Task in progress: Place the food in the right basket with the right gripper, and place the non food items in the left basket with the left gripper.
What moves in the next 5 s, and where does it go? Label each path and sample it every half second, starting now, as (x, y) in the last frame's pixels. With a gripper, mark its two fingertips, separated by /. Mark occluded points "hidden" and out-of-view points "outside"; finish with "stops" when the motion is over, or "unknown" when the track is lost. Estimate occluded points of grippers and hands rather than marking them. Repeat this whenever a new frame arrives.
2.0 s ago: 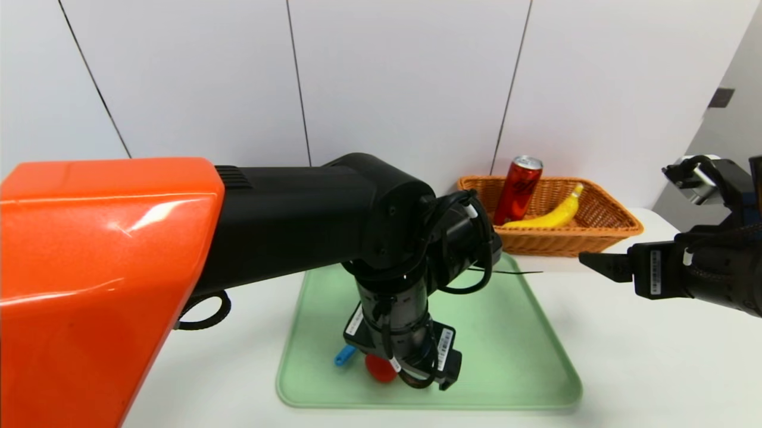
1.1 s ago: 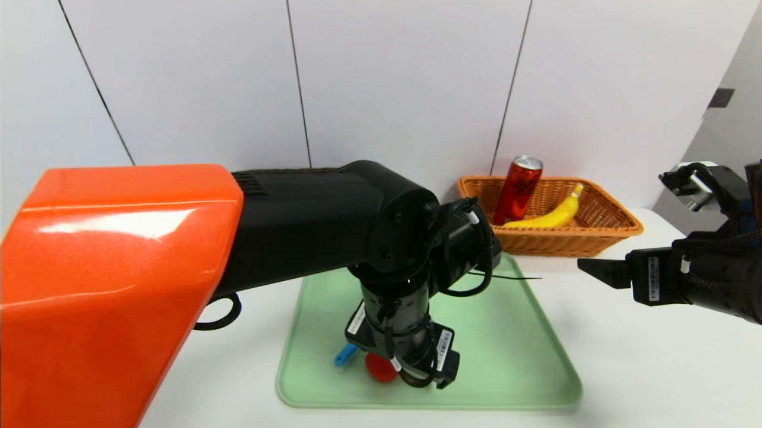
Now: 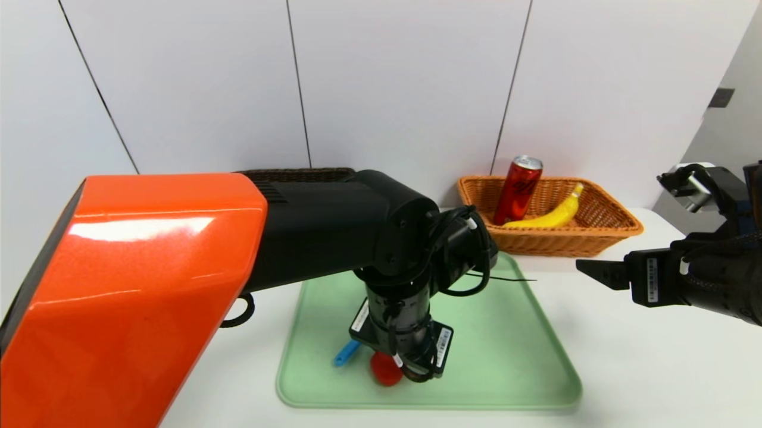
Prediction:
robot's left gripper: (378, 343)/(426, 367) (400, 356)/(401, 356) (402, 352)/(403, 352) (399, 326)/(424, 338) (366, 330)/(419, 358) (358, 336)/(424, 371) (357, 350)/(425, 385) (356, 354)/(425, 389) (355, 357)/(424, 390) (355, 362)/(424, 394) (354, 364)/(425, 394)

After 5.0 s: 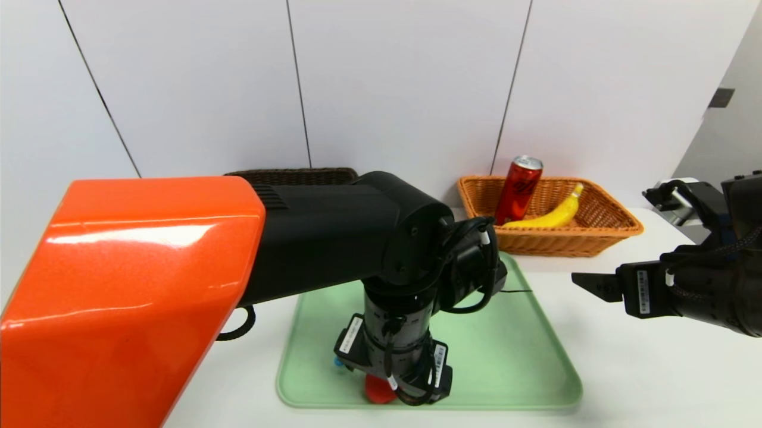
red rubber duck: (383, 380) (383, 380) (386, 381) (405, 357) (361, 242) (317, 169) (313, 192) (310, 208) hidden hidden hidden
robot's left gripper: (354, 364)/(425, 394) (355, 365)/(425, 395) (371, 372)/(407, 387) (383, 366)/(411, 377) (374, 227)/(401, 229) (297, 166)/(316, 163) (293, 199)/(316, 196) (289, 178)/(328, 174) (328, 224)/(385, 245) (347, 272)/(400, 310) (342, 296)/(394, 332)

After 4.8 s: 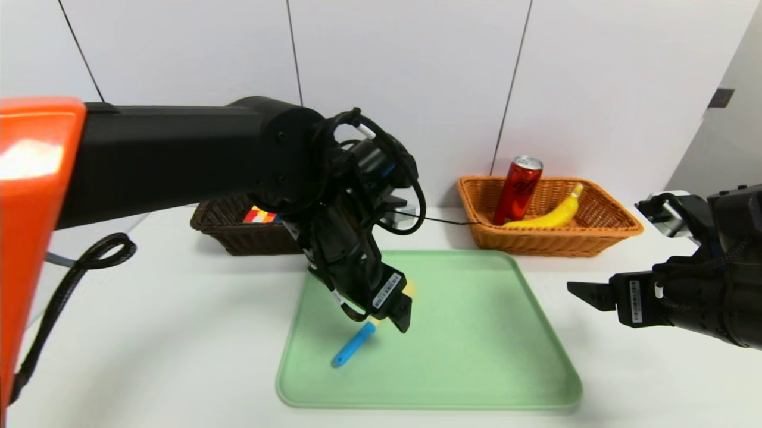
spoon with blue handle: (376, 320) (376, 320) (376, 320) (376, 320) (376, 320) (378, 319) (365, 274) (296, 168) (270, 146) (282, 159) (289, 173)
robot's left gripper: (348, 285)/(402, 321) (344, 301)/(394, 338) (346, 306)/(395, 343) (348, 306)/(397, 342) (360, 311)/(390, 333) (371, 324)/(374, 326) (380, 294)/(383, 296) (285, 166)/(288, 168) (263, 149)/(266, 150) (278, 164)/(280, 166) (284, 178)/(285, 180)

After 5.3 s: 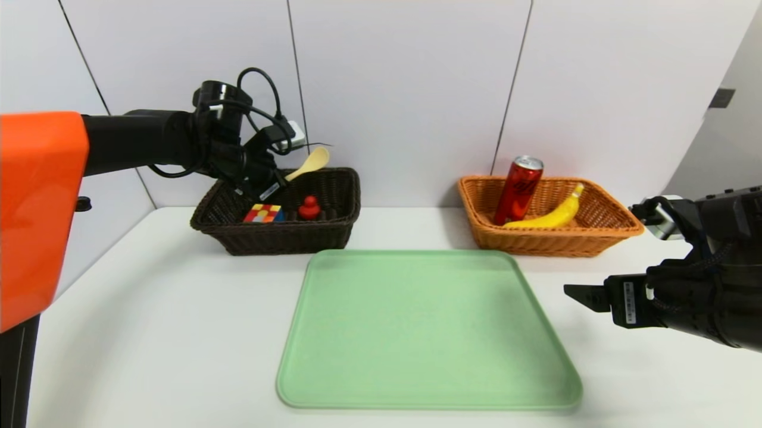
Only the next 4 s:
spoon with blue handle: (292, 177) (292, 194) (293, 211) (293, 222) stops
robot's left gripper: (287, 180)/(288, 182) (287, 182)/(291, 189) (282, 167)/(299, 192) (259, 119)/(303, 141) (117, 102)/(198, 95) outside outside stops
robot's right gripper: (570, 282)/(640, 278) (569, 277)/(638, 273) (569, 277)/(639, 273) (567, 239)/(636, 239) (595, 216)/(666, 205) (704, 262)/outside outside outside outside

